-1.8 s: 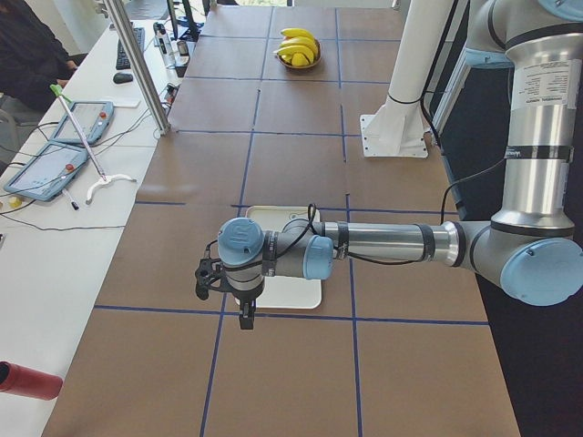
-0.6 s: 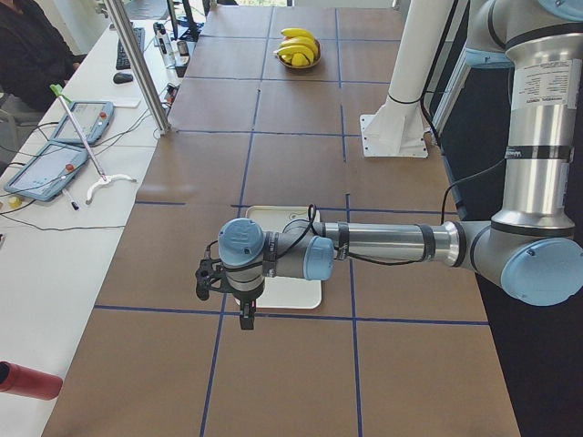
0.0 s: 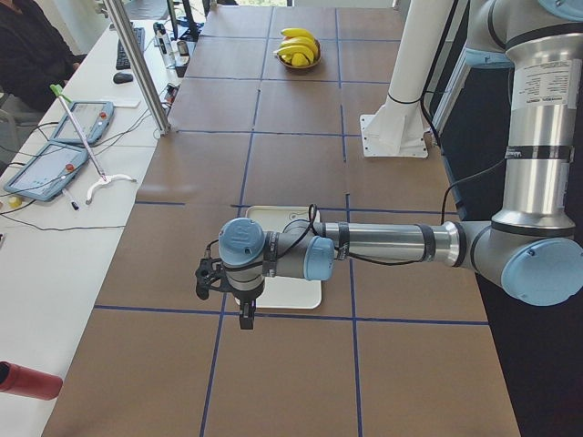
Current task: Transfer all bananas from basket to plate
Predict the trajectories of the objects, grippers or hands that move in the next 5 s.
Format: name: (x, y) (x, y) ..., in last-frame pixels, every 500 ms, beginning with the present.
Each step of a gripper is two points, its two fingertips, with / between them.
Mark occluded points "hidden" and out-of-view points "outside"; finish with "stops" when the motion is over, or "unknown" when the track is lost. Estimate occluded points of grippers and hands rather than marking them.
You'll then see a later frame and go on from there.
bright yellow banana: (298, 35) (298, 35) (298, 35) (298, 35) (298, 35) (298, 35) (298, 35) (297, 28) (296, 19) (294, 12) (278, 13)
robot's right gripper: (289, 2)/outside (287, 4)/outside (301, 8)/(300, 2) (306, 23)/(306, 16) (308, 33)/(307, 26) (309, 38)/(307, 30) (308, 39)/(307, 33) (308, 38)/(308, 35) (306, 30)/(305, 28) (303, 10)/(302, 7) outside

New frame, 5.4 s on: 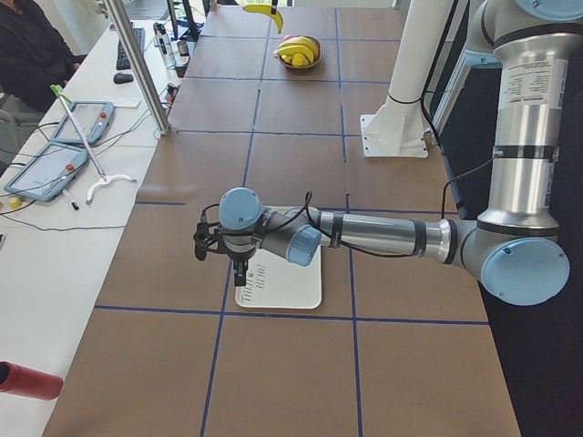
bright yellow banana: (265, 14) (269, 37) (273, 61) (278, 76) (282, 81) (286, 86) (288, 86) (288, 86) (288, 86) (280, 100) (268, 122)
robot's left gripper: (241, 280)/(242, 249) (236, 211)/(235, 184) (250, 142)/(246, 117) (259, 107)/(253, 82) (269, 94)/(265, 70) (275, 93)/(274, 69) (280, 93)/(280, 69) (281, 92)/(281, 72) (280, 87)/(280, 78) (276, 90)/(276, 80) (258, 120)/(256, 111)
robot's right gripper: (275, 15)/(275, 13) (275, 43)/(275, 43) (278, 66)/(279, 68) (290, 80)/(290, 83) (296, 86)/(296, 89) (297, 88)/(297, 90) (299, 89)/(298, 91) (301, 90)/(300, 92) (302, 88)/(302, 92) (303, 81)/(302, 87) (292, 69)/(291, 76)

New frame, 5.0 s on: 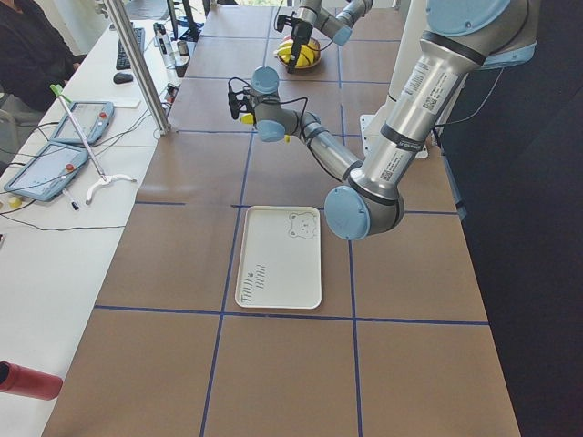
bright yellow banana: (268, 123) (272, 179) (276, 236) (278, 262) (279, 279) (276, 283) (274, 287) stops
robot's left gripper: (257, 122)/(255, 113) (248, 190)/(246, 181) (262, 248)/(259, 238) (265, 270)/(262, 261) (265, 284)/(262, 274) (263, 289)/(259, 274) (262, 277)/(255, 253) (257, 259)/(251, 233) stops
robot's right gripper: (291, 69)/(291, 75) (279, 62)/(281, 66) (276, 62)/(278, 63) (270, 51)/(272, 50) (272, 39)/(273, 35) (273, 34)/(273, 29) (276, 29)/(275, 24) (285, 29)/(284, 23) (297, 38)/(294, 32) (306, 43)/(304, 37) (310, 46)/(308, 39)

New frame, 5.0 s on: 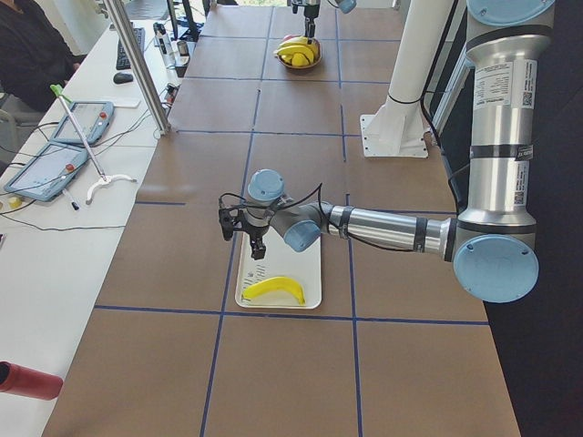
darker yellow banana: (300, 43) (300, 43) (300, 43) (299, 39) (297, 20) (290, 14) (280, 19) (280, 37) (281, 57) (283, 76) (285, 81)
robot's left gripper: (254, 256)/(248, 231) (254, 256)/(248, 231) (254, 256)/(248, 231) (255, 256)/(249, 231) (254, 254)/(248, 229) (255, 250)/(249, 224) (242, 199)/(235, 175) (257, 131)/(249, 107) (262, 106)/(254, 82) (266, 94)/(259, 71) (272, 90)/(266, 67)
robot's right gripper: (310, 46)/(308, 39) (312, 47)/(309, 41) (312, 48)/(310, 43) (310, 46)/(309, 43) (307, 28)/(307, 26) (301, 8)/(301, 7) (287, 26)/(285, 26) (280, 46)/(278, 47) (285, 69)/(284, 70) (291, 78)/(290, 79) (296, 81)/(294, 83)

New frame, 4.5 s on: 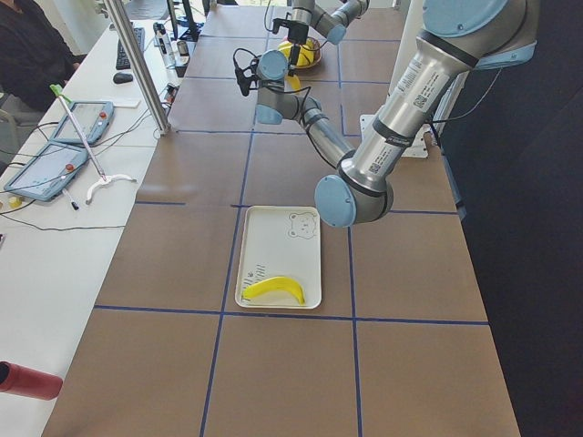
darker yellow banana: (282, 76) (285, 80) (287, 82) (287, 83) (287, 83) (286, 84) (284, 89) (281, 94) (277, 142) (273, 202) (276, 244)
robot's left gripper: (266, 95)/(259, 71) (272, 90)/(265, 67) (278, 90)/(271, 67) (280, 90)/(274, 67) (282, 90)/(276, 67) (280, 85)/(277, 73) (279, 83)/(277, 75) (272, 97)/(270, 90) (264, 142)/(263, 134) (266, 205)/(264, 198) (269, 248)/(267, 241)
robot's right gripper: (291, 77)/(290, 79) (295, 81)/(294, 83) (297, 82)/(295, 84) (297, 82)/(296, 84) (297, 82)/(296, 84) (297, 82)/(296, 84) (299, 75)/(296, 80) (299, 70)/(296, 75) (291, 65)/(290, 68) (285, 63)/(286, 64) (283, 59)/(284, 60)

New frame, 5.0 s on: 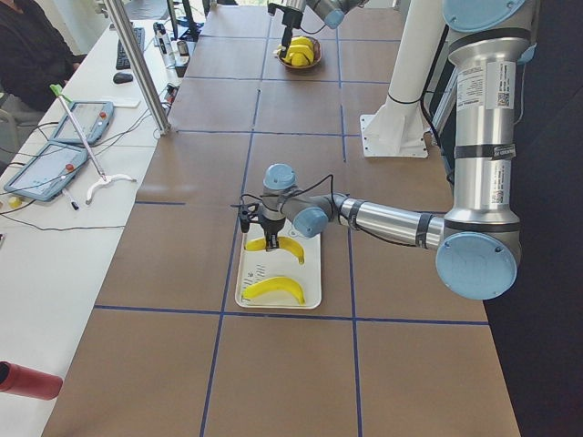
darker yellow banana: (276, 246) (277, 255) (277, 261) stops
long yellow banana: (296, 51) (296, 51) (296, 51) (296, 51) (296, 51) (296, 51) (296, 51) (296, 51) (294, 45) (291, 34) (288, 48)
robot's left gripper: (269, 249)/(267, 242) (270, 260)/(269, 252) (270, 262)/(268, 244) (268, 244)/(265, 222) (260, 212)/(257, 192) (259, 207)/(256, 187) (259, 206)/(255, 186) (259, 206)/(256, 185) (260, 205)/(256, 185) (259, 200)/(256, 180) (259, 175)/(254, 154)
robot's right gripper: (283, 59)/(284, 60) (288, 53)/(288, 50) (293, 49)/(291, 43) (297, 46)/(295, 39) (304, 47)/(302, 40) (306, 50)/(305, 43) (307, 54)/(306, 46) (307, 54)/(306, 49) (304, 48)/(304, 45) (302, 36)/(301, 34) (293, 41)/(292, 41)

